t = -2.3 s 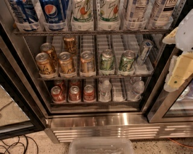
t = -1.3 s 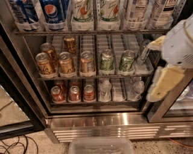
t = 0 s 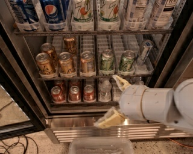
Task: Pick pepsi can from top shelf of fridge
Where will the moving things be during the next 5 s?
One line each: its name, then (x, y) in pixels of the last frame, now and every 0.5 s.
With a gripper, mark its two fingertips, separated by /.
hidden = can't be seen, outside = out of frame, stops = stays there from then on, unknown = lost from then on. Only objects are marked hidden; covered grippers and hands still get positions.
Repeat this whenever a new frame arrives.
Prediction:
robot gripper: (113, 76)/(95, 125) (134, 65)/(102, 101) (143, 62)/(106, 93) (144, 61)/(104, 92) (139, 57)/(94, 88) (132, 52)/(82, 83) (120, 44)/(65, 76) (108, 35)/(49, 69) (96, 29)/(36, 62) (82, 27)/(33, 53) (74, 22)/(31, 42)

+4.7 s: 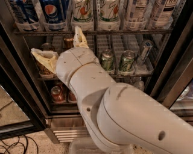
robot gripper: (77, 27)/(32, 50) (73, 19)/(31, 38) (68, 11)/(30, 26) (65, 6)/(29, 17) (64, 6)/(29, 17) (65, 8)/(31, 17) (65, 8)/(32, 17) (66, 7)/(36, 15) (67, 7)/(37, 14) (69, 4)/(39, 10) (70, 3)/(39, 9)

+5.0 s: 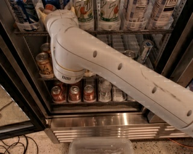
blue pepsi can: (54, 11) (55, 10) (55, 10) (56, 6) hidden (78, 1) (89, 5) (88, 8) (85, 17) (83, 24) (85, 28)
robot gripper: (70, 3)/(39, 9) (67, 2)/(40, 8) (66, 2)/(41, 8) (73, 0)/(43, 2) (80, 0)/(51, 0) (90, 0)/(60, 0) (104, 0)/(75, 3) (102, 2)/(73, 6) (97, 9)/(67, 16) (95, 14)/(64, 25) (96, 19)/(64, 31)

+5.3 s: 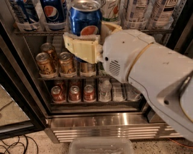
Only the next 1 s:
blue pepsi can: (86, 31) (89, 26) (119, 35)
robot gripper: (97, 22)/(65, 35) (102, 16)/(69, 34) (130, 24)/(101, 46)

